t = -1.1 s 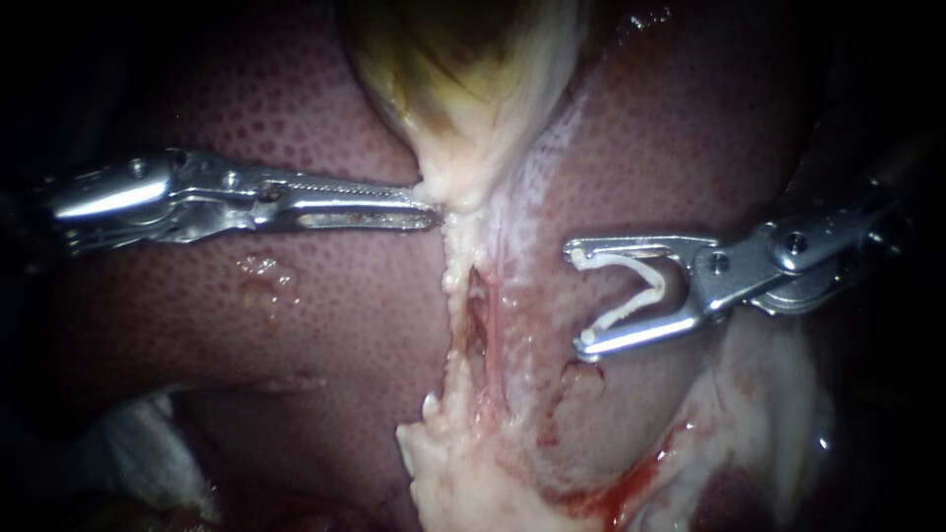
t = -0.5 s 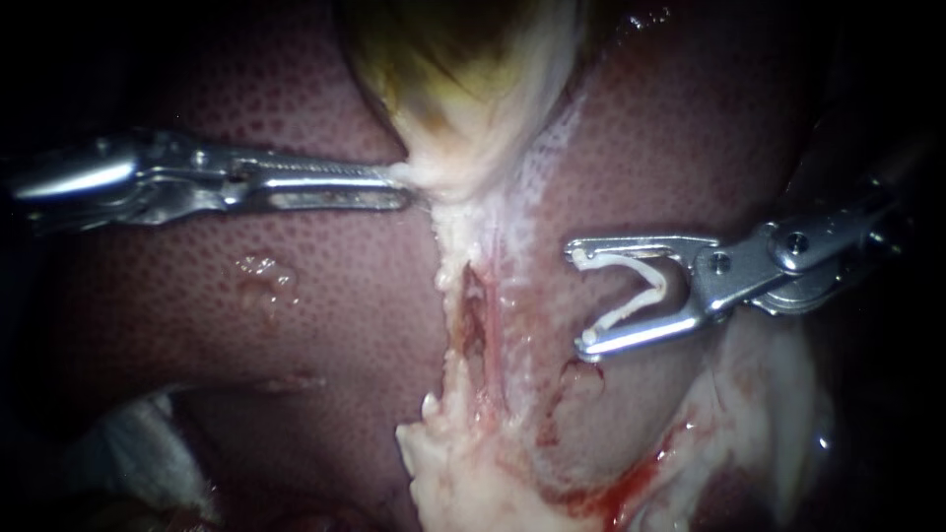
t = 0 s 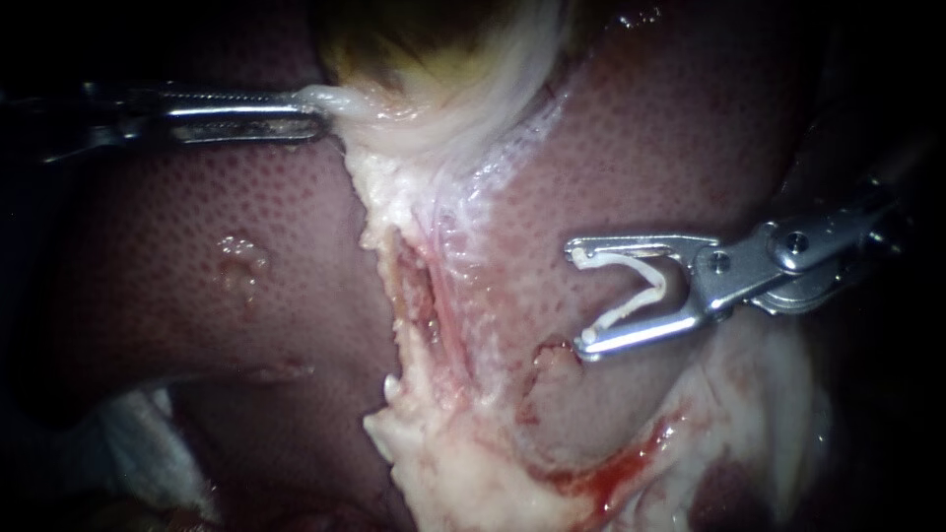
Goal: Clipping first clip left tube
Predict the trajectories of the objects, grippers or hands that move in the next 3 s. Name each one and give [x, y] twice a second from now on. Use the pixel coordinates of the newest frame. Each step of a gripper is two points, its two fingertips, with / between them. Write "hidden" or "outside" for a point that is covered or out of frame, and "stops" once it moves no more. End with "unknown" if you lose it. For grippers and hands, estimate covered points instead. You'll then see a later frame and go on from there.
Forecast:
white surgical clip: [621, 293] [581, 298] [527, 309] [457, 326] [443, 338] [428, 360] [412, 364]
left gripper: [328, 99]/[325, 127] [333, 106]/[328, 134] [338, 112]/[332, 140] [343, 118]/[337, 146] [345, 120]/[339, 148] [348, 121]/[342, 150] [352, 123]/[347, 152]
right gripper: [568, 248]/[578, 350] [530, 256]/[535, 355] [480, 269]/[480, 365] [418, 290]/[413, 378] [404, 303]/[401, 388] [386, 329]/[388, 412] [371, 335]/[375, 418]

